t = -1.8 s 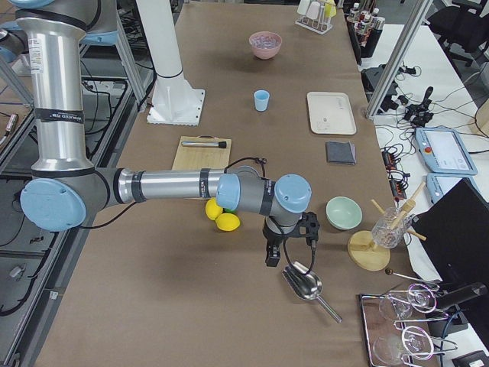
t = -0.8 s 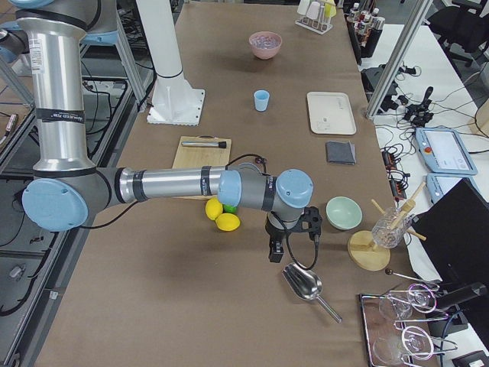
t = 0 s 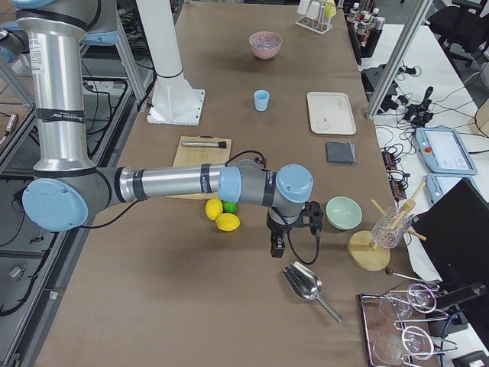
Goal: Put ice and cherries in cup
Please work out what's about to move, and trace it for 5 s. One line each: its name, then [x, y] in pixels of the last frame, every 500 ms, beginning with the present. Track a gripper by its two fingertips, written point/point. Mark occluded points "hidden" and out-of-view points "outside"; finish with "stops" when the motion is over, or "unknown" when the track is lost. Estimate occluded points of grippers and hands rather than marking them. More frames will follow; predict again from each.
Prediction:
robot's left gripper: outside outside outside outside outside outside [283, 2]/[281, 8] [283, 14]/[278, 19] [275, 34]/[269, 41] [271, 43]/[266, 48] [270, 44]/[266, 48]
robot's right gripper: [273, 225]/[274, 252] [274, 224]/[274, 251] [274, 223]/[274, 250] [274, 223]/[274, 250] [273, 221]/[274, 248] [273, 217]/[275, 244] [274, 212]/[275, 239] [274, 211]/[276, 238] [274, 212]/[275, 239] [273, 212]/[273, 239] [271, 209]/[271, 236]

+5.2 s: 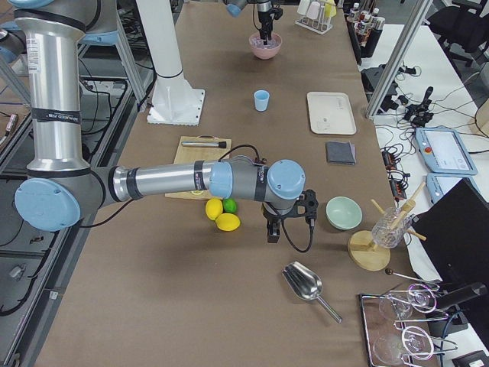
clear ice cube: [265, 44] [265, 44] [265, 44] [265, 43] [267, 40] [269, 37] [266, 53] [262, 70] [259, 88] hidden hidden
robot's left gripper: [269, 44]/[265, 48] [268, 45]/[265, 49] [267, 47]/[264, 51] [266, 48]/[263, 51] [265, 49]/[263, 51] [270, 41]/[268, 42] [283, 44]/[282, 46] [274, 75]/[273, 76] [261, 92]/[260, 93] [261, 93]/[259, 95] [268, 77]/[263, 83]

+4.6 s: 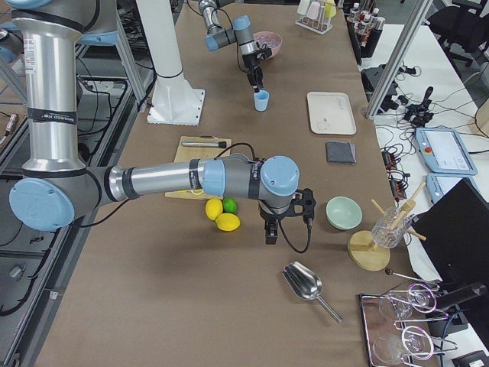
robot's left gripper: [262, 91]/[259, 95] [270, 67]/[266, 73] [273, 34]/[267, 41] [266, 28]/[261, 36] [263, 31]/[258, 38] [260, 38]/[254, 45] [259, 39]/[254, 46] [258, 40]/[254, 46] stops

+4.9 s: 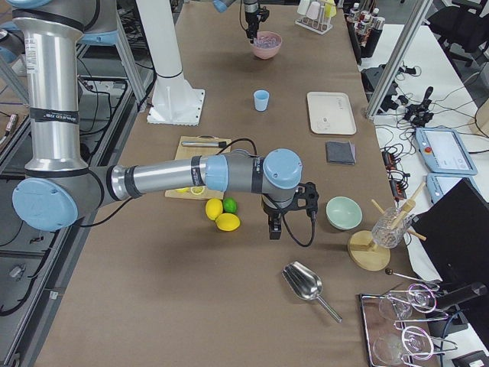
clear ice cube: [253, 43] [258, 40] [263, 38] [268, 35] [266, 52] [265, 71] [263, 88] hidden hidden hidden hidden
robot's left gripper: [256, 42]/[252, 47] [255, 43]/[252, 47] [258, 39]/[255, 43] [269, 35]/[266, 39] [278, 49]/[276, 52] [267, 76]/[265, 79] [265, 87]/[263, 90] [261, 90]/[259, 94] [261, 88]/[258, 94] [273, 75]/[271, 82] [292, 46]/[289, 55]
robot's right gripper: [272, 206]/[273, 234] [273, 206]/[274, 233] [273, 206]/[274, 233] [273, 205]/[274, 233] [273, 206]/[274, 233] [273, 207]/[273, 234] [273, 207]/[274, 234] [273, 207]/[274, 234] [273, 206]/[274, 233] [281, 194]/[281, 220] [287, 170]/[290, 192]

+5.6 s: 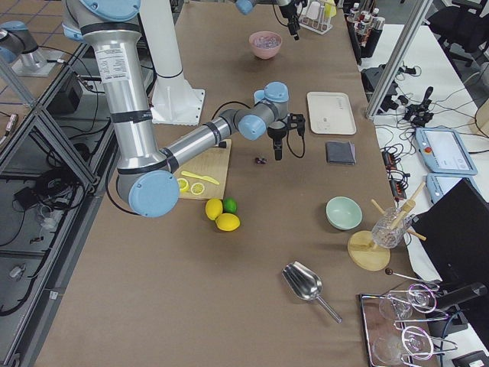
dark red cherries: [261, 161] [261, 161] [261, 161] [261, 161] [261, 161] [262, 152] [268, 113] [267, 103] [264, 99] [261, 96] hidden
robot's right gripper: [277, 144]/[278, 161] [267, 143]/[268, 158] [263, 149]/[264, 163] [262, 155]/[263, 166] [263, 158]/[263, 163] [264, 155]/[264, 155] [271, 117]/[271, 117] [265, 91]/[265, 92] [261, 89]/[261, 89] [263, 91]/[263, 91] [262, 89]/[263, 96]

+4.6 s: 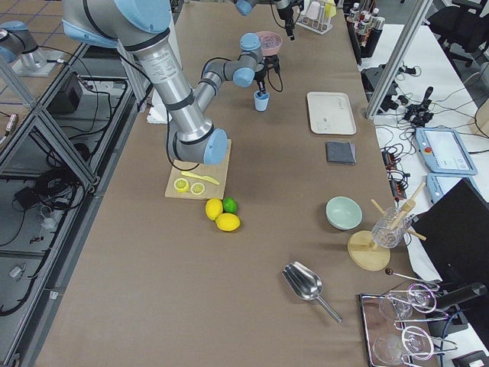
robot's left gripper: [294, 33]/[293, 43] [294, 31]/[294, 41] [293, 7]/[290, 17] outside outside outside stops
robot's right gripper: [263, 92]/[263, 92] [262, 87]/[264, 97] [275, 97]/[278, 111] [287, 152]/[294, 171] [285, 214]/[292, 240] [265, 242]/[268, 271] [266, 240]/[269, 269] [268, 236]/[271, 265] stops

